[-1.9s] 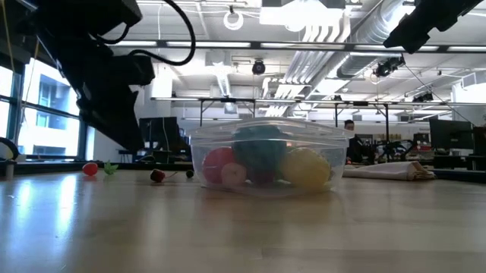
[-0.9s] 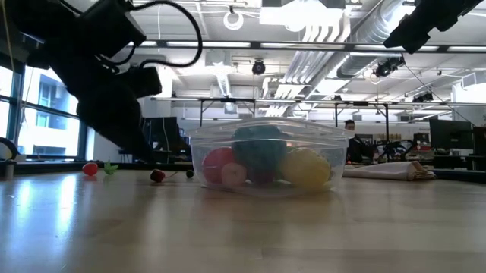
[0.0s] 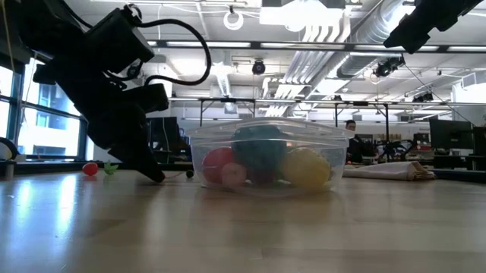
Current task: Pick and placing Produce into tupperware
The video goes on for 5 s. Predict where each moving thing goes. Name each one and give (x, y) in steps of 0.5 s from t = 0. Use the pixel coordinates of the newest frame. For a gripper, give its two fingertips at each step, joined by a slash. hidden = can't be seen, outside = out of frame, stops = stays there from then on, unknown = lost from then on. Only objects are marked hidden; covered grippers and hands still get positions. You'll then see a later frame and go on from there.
dark red cherry: (158, 176) (158, 176) (158, 176) (160, 175) (179, 143) (210, 90) (236, 82) (241, 121) (238, 130) hidden hidden
robot's left gripper: (164, 180)/(165, 181) (163, 180)/(164, 182) (163, 180)/(164, 181) (164, 180)/(164, 181) (176, 168)/(177, 168) (212, 96)/(214, 94) (238, 81)/(239, 79) (246, 125)/(246, 123) (245, 130)/(245, 128) (246, 130)/(247, 127) (251, 100)/(254, 96)

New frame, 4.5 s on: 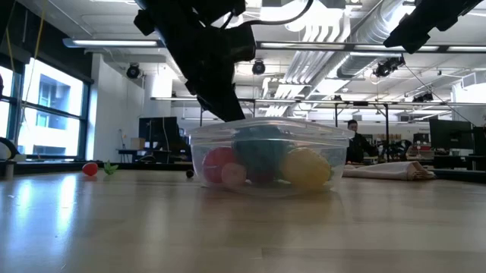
robot's left gripper: (246, 130)/(247, 127) (251, 100)/(254, 96) (216, 83)/(219, 81) (198, 88)/(201, 84) (182, 136)/(183, 135) (181, 142)/(183, 141) (178, 169)/(181, 170) (188, 176)/(190, 179) stops

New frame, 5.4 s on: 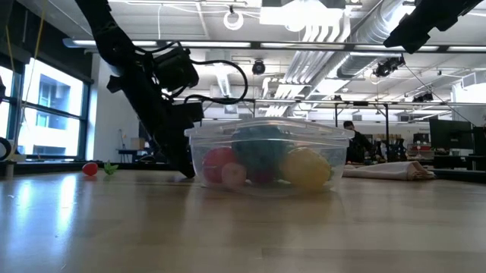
small dark berry: (191, 174) (233, 122) (268, 73) (254, 104) (244, 122) hidden hidden hidden hidden hidden hidden
robot's left gripper: (192, 177)/(193, 177) (229, 144)/(230, 143) (273, 76)/(273, 73) (253, 110)/(252, 108) (249, 141)/(248, 140) (250, 141)/(249, 140) (262, 115)/(264, 110) (250, 83)/(253, 81) (246, 90)/(248, 87) (198, 121)/(201, 119) (129, 127)/(138, 127)

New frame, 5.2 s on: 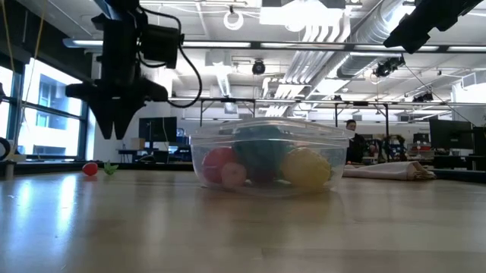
red radish with green leaves: (99, 169) (99, 169) (99, 169) (99, 169) (99, 169) (99, 169) (99, 169) (99, 169) (99, 169) (99, 169) (119, 157)
robot's left gripper: (110, 138)/(120, 139) (91, 143)/(102, 144) (93, 146)/(102, 147) (93, 146)/(103, 147) (87, 147)/(102, 150) (82, 165)/(96, 167) (85, 170)/(97, 173) (92, 171)/(100, 173) (90, 171)/(96, 173) (91, 171)/(97, 173) (102, 166)/(108, 167)

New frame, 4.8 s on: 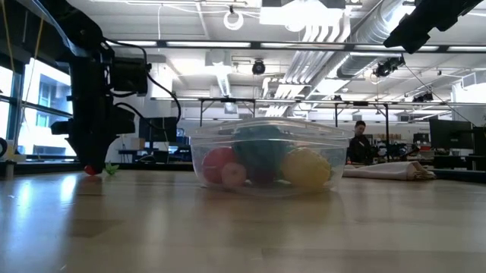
red radish with green leaves: (100, 168) (147, 139) (188, 124) (230, 110) (263, 101) (258, 113) (253, 125) (254, 130) (256, 133) hidden hidden
robot's left gripper: (92, 171)/(98, 172) (138, 144)/(144, 142) (228, 41)/(230, 32) (260, 64)/(261, 56) (256, 120)/(257, 115) (248, 129)/(248, 125) (248, 131)/(247, 128) (251, 139)/(251, 136) (251, 141)/(251, 135) (272, 80)/(275, 72) (274, 41)/(279, 34)

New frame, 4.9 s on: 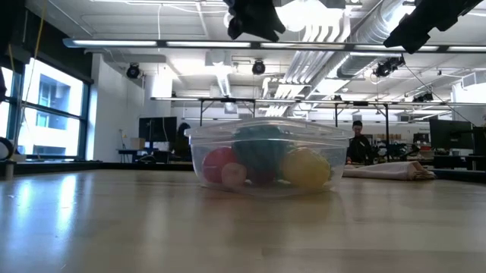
robot's left gripper: (278, 41)/(283, 34) (259, 29)/(261, 25) outside outside outside outside (120, 13)/(120, 12) (129, 48)/(129, 48) (129, 67)/(128, 66) stops
robot's right gripper: (390, 61)/(384, 67) (390, 61)/(385, 66) (390, 61)/(385, 66) (390, 61)/(385, 66) (390, 61)/(385, 66) (390, 61)/(385, 66) (390, 61)/(385, 66) (390, 61)/(385, 66) (390, 61)/(385, 66) (361, 39)/(359, 46) outside

